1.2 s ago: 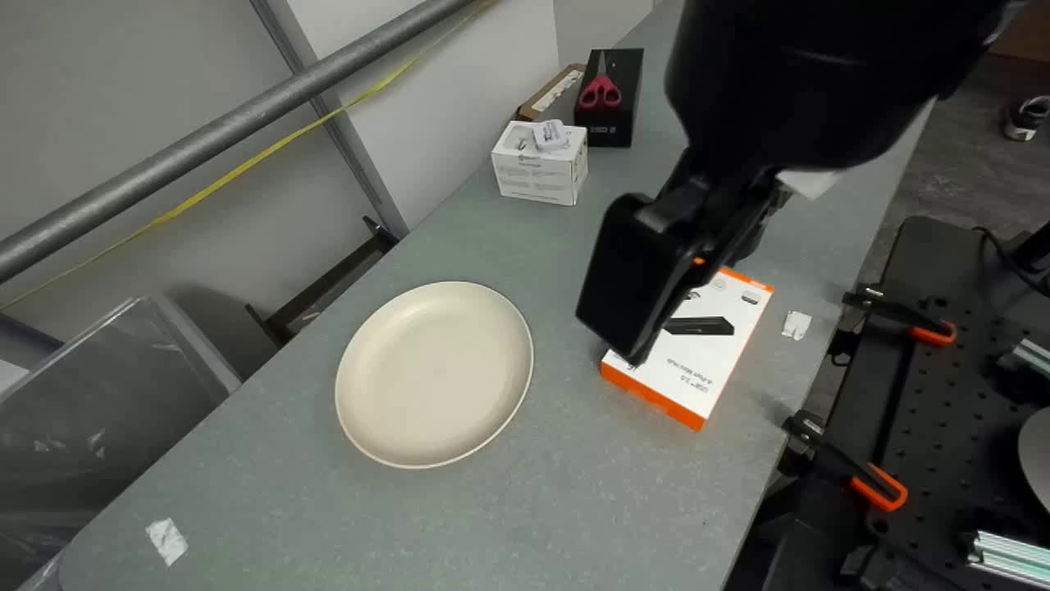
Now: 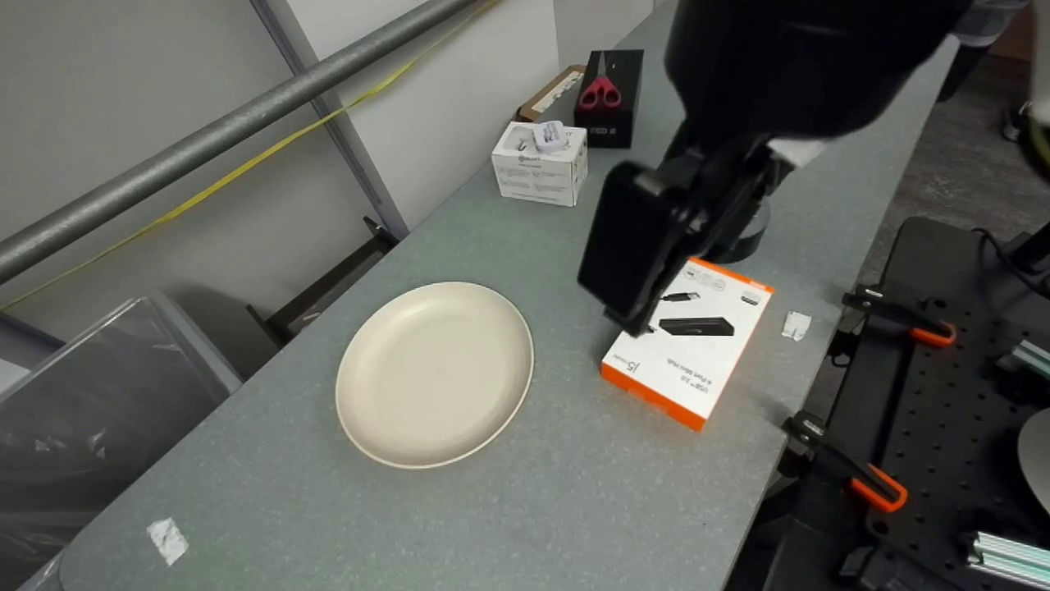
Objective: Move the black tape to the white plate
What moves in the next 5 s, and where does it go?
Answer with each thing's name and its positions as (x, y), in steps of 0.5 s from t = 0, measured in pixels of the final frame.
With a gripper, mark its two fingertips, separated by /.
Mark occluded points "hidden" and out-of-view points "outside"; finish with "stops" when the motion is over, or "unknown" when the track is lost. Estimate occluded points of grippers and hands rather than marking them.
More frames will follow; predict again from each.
black tape roll: (722, 222) (722, 222) (722, 222) (722, 222) (722, 222) (722, 222) (722, 222) (710, 221) (677, 195) (638, 166) (627, 165)
black robot gripper: (628, 330)/(738, 240) (659, 188)/(754, 142) (673, 179)/(760, 148) (681, 180)/(764, 154) (689, 181)/(768, 159) (686, 202)/(757, 187) (670, 222)/(731, 212) (663, 225)/(695, 217) (633, 199)/(651, 190) (592, 171)/(614, 159) (580, 170)/(604, 157)

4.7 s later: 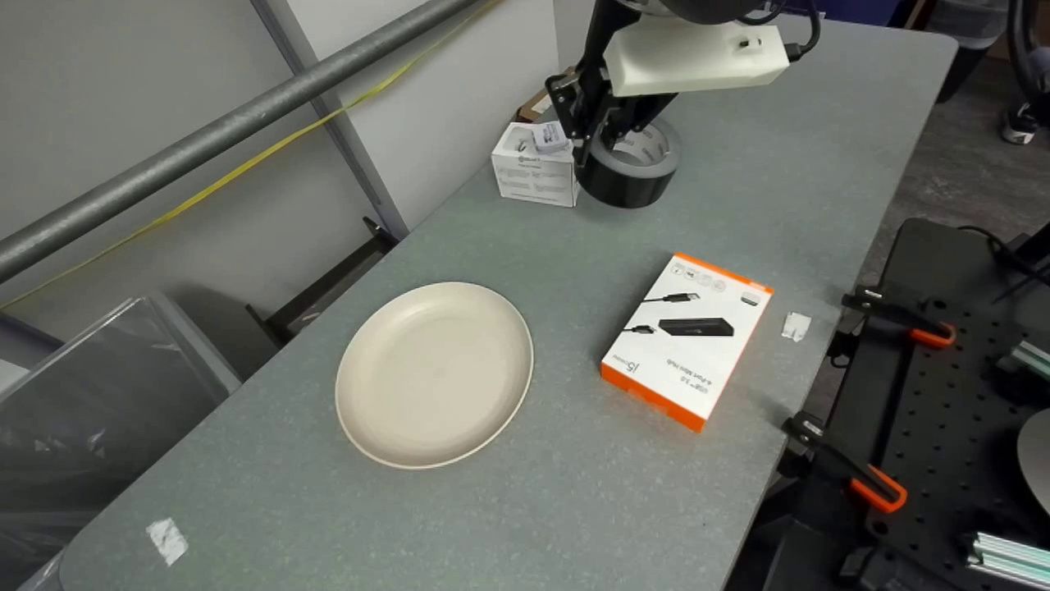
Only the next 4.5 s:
black tape roll: (628, 161) (627, 167) (563, 222) (495, 280) (427, 338) (422, 345) (417, 352) stops
black robot gripper: (581, 166)/(604, 153) (579, 172)/(604, 159) (516, 228)/(538, 216) (448, 288)/(469, 277) (381, 348)/(399, 338) (362, 362)/(403, 342) (344, 377)/(407, 345) (336, 387)/(415, 346) stops

